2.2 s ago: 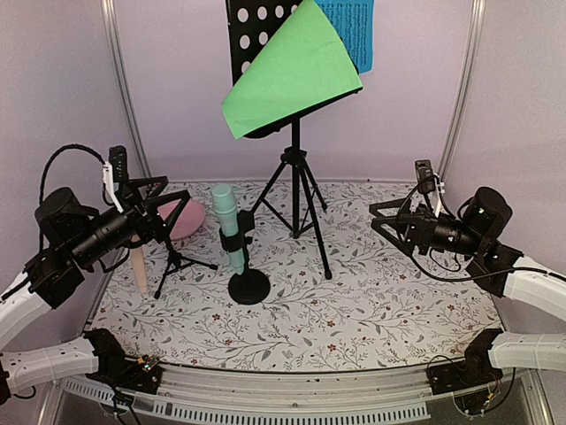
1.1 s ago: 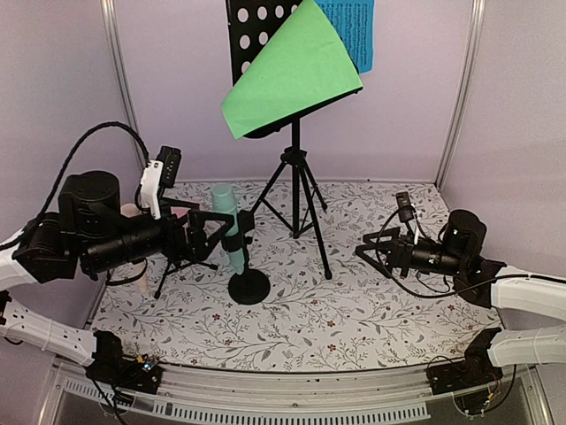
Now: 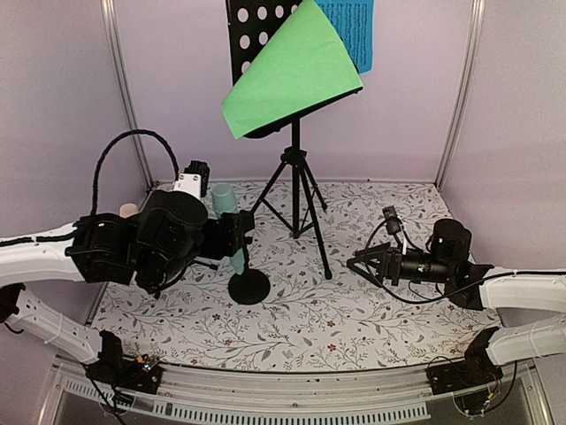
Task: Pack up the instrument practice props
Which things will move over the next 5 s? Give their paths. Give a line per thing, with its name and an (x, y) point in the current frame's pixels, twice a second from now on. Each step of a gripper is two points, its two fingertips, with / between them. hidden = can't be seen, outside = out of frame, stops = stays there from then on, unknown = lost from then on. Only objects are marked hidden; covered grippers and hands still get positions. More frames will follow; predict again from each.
mint green toy microphone: (229, 227) (233, 227) (237, 228) (248, 232) (261, 236) (276, 253) (286, 275) (289, 280) (294, 280) (297, 288) (297, 293)
black round-base microphone stand: (246, 262) (247, 262) (248, 261) (256, 267) (271, 270) (294, 287) (309, 310) (312, 315) (315, 316) stops
robot's left gripper: (203, 214)/(240, 218) (218, 207)/(244, 209) (226, 206)/(246, 209) (239, 209)/(257, 219) (256, 213)/(270, 228) (275, 233)/(282, 251) (284, 256)/(283, 278) (288, 258)/(287, 280) (294, 256)/(293, 277) (297, 252)/(297, 281) (295, 244)/(299, 288)
robot's right gripper: (348, 264)/(356, 255) (345, 268)/(354, 260) (336, 251)/(347, 247) (334, 230)/(347, 220) (339, 256)/(345, 235) (345, 274)/(347, 243) (333, 298)/(331, 257) (330, 304)/(327, 272) (329, 308)/(324, 276) (326, 304)/(322, 279) (326, 302)/(322, 278)

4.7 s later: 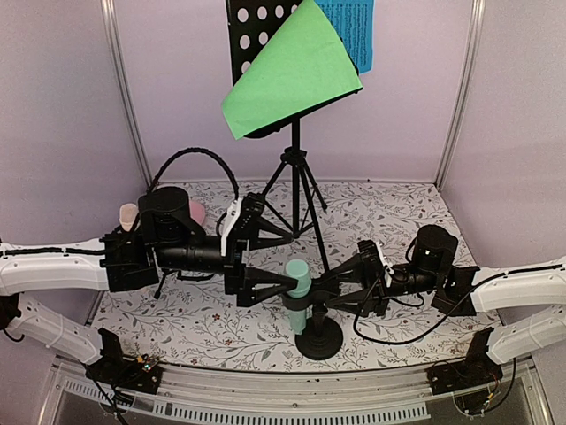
mint green toy microphone: (297, 294) (296, 293) (296, 291) (290, 282) (285, 272) (278, 245) (270, 218) (270, 202) (255, 205) (253, 231) (265, 259)
black round-base microphone stand: (317, 317) (317, 317) (316, 315) (310, 315) (307, 312) (312, 300) (317, 289) (325, 278) (328, 272) stops
robot's left gripper: (294, 240)/(296, 284) (300, 259)/(303, 299) (306, 269)/(308, 289) (298, 258)/(302, 277) (295, 251)/(301, 270) (297, 210)/(305, 230) (278, 182)/(290, 199) (262, 182)/(278, 193) (220, 172)/(235, 181) (256, 228)/(270, 239) (261, 236)/(273, 244)
robot's right gripper: (326, 303)/(322, 279) (325, 302)/(322, 278) (324, 300)/(321, 276) (315, 291)/(314, 270) (313, 286)/(314, 266) (316, 275)/(321, 256) (318, 265)/(326, 247) (330, 251)/(342, 237) stops

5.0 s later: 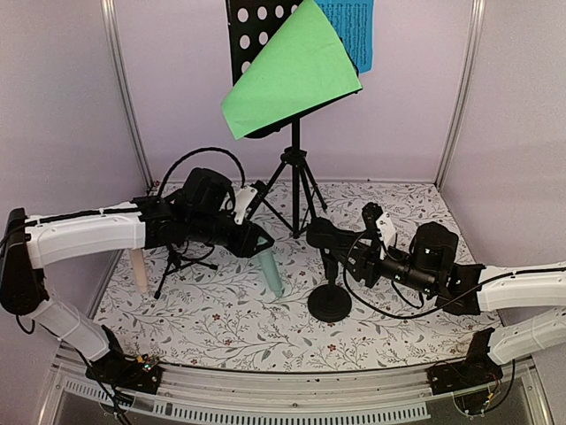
mint green toy microphone: (266, 261) (293, 253) (264, 292) (249, 277) (252, 282) (251, 281) (250, 278) (249, 272) (245, 269) (243, 265) (242, 261)
black round-base microphone stand: (328, 273) (328, 273) (327, 274) (327, 274) (332, 270) (364, 252) (397, 230) (433, 204) (439, 200) (440, 202) (441, 205)
robot's left gripper: (261, 236)/(272, 244) (284, 226)/(294, 229) (269, 260)/(288, 266) (254, 261)/(277, 270) (245, 236)/(271, 252) (204, 211)/(238, 225) (202, 210)/(236, 225) (197, 208)/(232, 222) stops
robot's right gripper: (334, 250)/(346, 237) (333, 250)/(346, 237) (333, 251)/(345, 238) (333, 251)/(345, 239) (333, 253)/(346, 240) (361, 232)/(377, 221) (418, 186)/(436, 185) (445, 165)/(461, 168) (446, 164)/(462, 167) (447, 149)/(476, 157) (433, 124)/(460, 136)

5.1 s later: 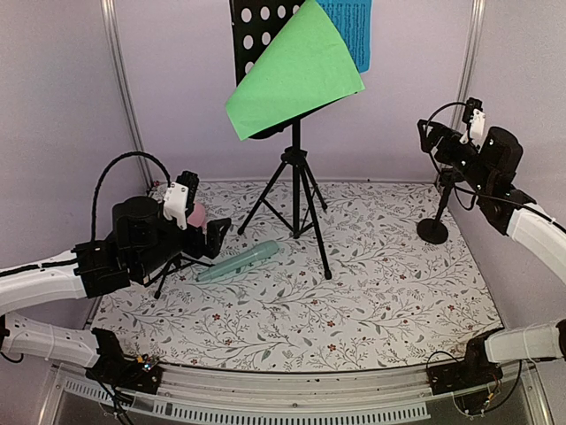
beige toy microphone: (134, 246) (134, 246) (134, 246) (134, 246) (134, 246) (134, 246) (134, 246) (134, 246) (136, 245) (139, 241) (137, 234)
robot's left gripper: (195, 208)/(230, 222) (196, 207)/(231, 222) (204, 207)/(236, 225) (183, 151)/(221, 158) (161, 212)/(206, 208) (169, 272)/(211, 271) (163, 269)/(200, 267) (165, 260)/(191, 258) (166, 245)/(184, 243) (170, 241)/(180, 240) (172, 239)/(179, 239)
robot's right gripper: (420, 122)/(447, 133) (387, 187)/(408, 189) (369, 212)/(388, 209) (369, 214)/(389, 210) (366, 217)/(386, 213) (366, 218)/(386, 214) (363, 220)/(383, 216) stops

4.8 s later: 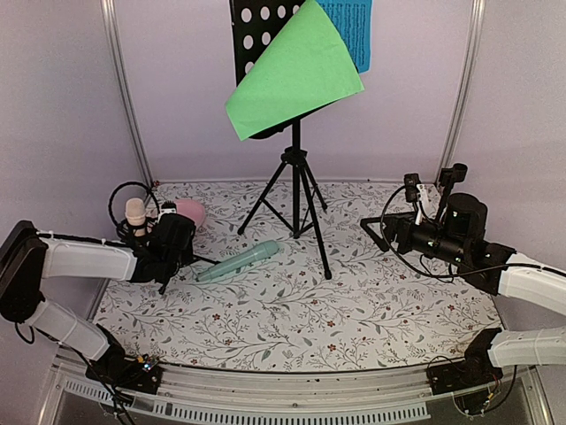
mint green toy microphone: (241, 260) (243, 265) (247, 270) hidden hidden hidden (250, 274) stops
beige toy microphone: (140, 240) (132, 226) (139, 193) (195, 206) (255, 231) (279, 235) (291, 236) stops
small black tripod microphone stand: (169, 250) (164, 242) (176, 215) (228, 236) (281, 267) (300, 273) (310, 274) stops
robot's left gripper: (171, 240)/(179, 239) (168, 234)/(175, 234) (183, 205)/(190, 205) (245, 234)/(251, 237) (295, 271)/(301, 275) (315, 281)/(321, 285) (314, 282)/(338, 299) (306, 269)/(341, 296) (237, 288)/(259, 310) (250, 300)/(264, 315) (263, 261)/(279, 271)
robot's right gripper: (361, 222)/(382, 218) (361, 224)/(381, 219) (360, 225)/(378, 220) (356, 229)/(376, 225) (365, 219)/(384, 215) (365, 218)/(386, 214) (366, 218)/(386, 213) (366, 218)/(387, 213) (363, 223)/(383, 216) (320, 237)/(339, 219) (290, 216)/(314, 202)

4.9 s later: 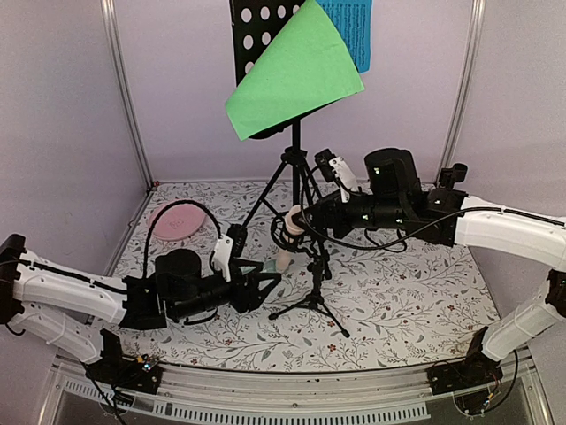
beige toy microphone: (291, 236) (290, 237) (290, 237) (291, 237) (290, 238) (289, 238) (291, 236) (298, 229) (306, 222) (315, 212) (316, 197)
robot's left gripper: (263, 266)/(280, 277) (254, 240)/(268, 243) (265, 237)/(276, 238) (277, 227)/(283, 228) (260, 221)/(272, 220) (271, 238)/(277, 237) (276, 235)/(280, 235) stops
robot's right gripper: (293, 219)/(318, 204) (282, 219)/(300, 208) (284, 219)/(299, 209) (284, 218)/(298, 209) (285, 218)/(298, 209) (284, 219)/(297, 209) (288, 217)/(301, 208) (295, 209)/(308, 199) (302, 205)/(315, 195) (312, 192)/(325, 182) (310, 168)/(325, 159)

